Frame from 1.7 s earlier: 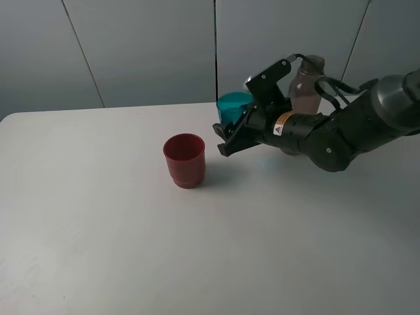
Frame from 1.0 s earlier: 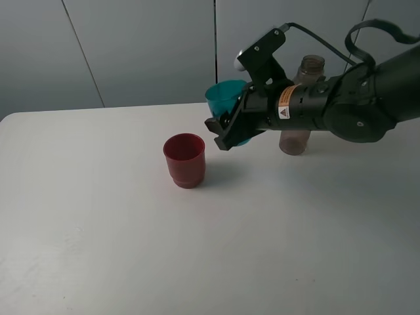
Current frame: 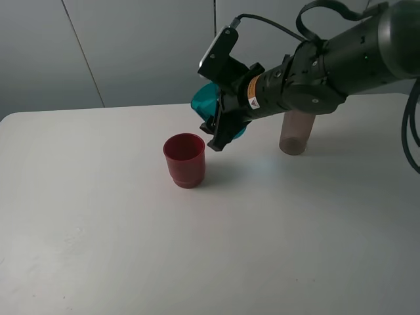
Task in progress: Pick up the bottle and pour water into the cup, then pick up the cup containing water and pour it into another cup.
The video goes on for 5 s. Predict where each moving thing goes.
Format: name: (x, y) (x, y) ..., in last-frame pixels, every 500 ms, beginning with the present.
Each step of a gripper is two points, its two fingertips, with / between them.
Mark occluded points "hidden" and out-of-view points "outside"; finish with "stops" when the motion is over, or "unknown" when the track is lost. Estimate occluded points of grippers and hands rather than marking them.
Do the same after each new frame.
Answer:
teal translucent cup: (220, 110) (219, 109) (218, 108) (216, 107) (214, 105) (213, 102) (211, 102) (208, 100) (204, 93) (201, 89) (199, 89)
black robot gripper: (201, 127)/(226, 96) (204, 128)/(222, 93) (206, 130)/(218, 89) (207, 131)/(213, 87) (207, 129)/(210, 85) (208, 126)/(207, 81) (208, 126)/(204, 82) (206, 124)/(198, 81) (205, 116)/(193, 75) (206, 111)/(189, 71) (208, 111)/(186, 71)

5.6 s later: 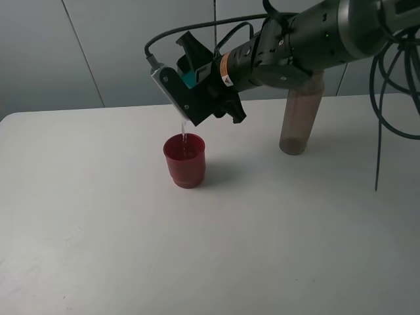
teal translucent cup: (196, 89) (194, 89) (191, 89) (190, 89) (190, 71) (230, 97) (233, 133) (233, 151) (235, 158) stops
black robot gripper: (208, 110)/(180, 72) (207, 107)/(176, 73) (207, 105)/(172, 75) (207, 104)/(171, 75) (185, 93)/(189, 51) (207, 113)/(240, 93) (211, 145)/(247, 130) (212, 161)/(247, 147) (210, 163)/(244, 141) (207, 137)/(246, 112) (252, 134)/(274, 116)

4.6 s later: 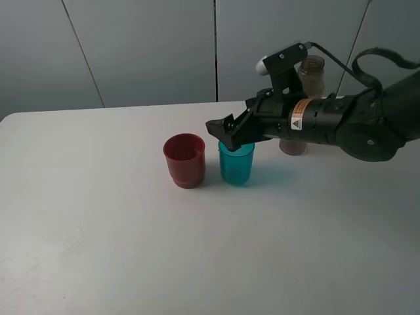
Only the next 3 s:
black robot gripper: (207, 125)/(248, 102) (273, 137)/(287, 120) (415, 133)/(419, 121) outside outside outside outside

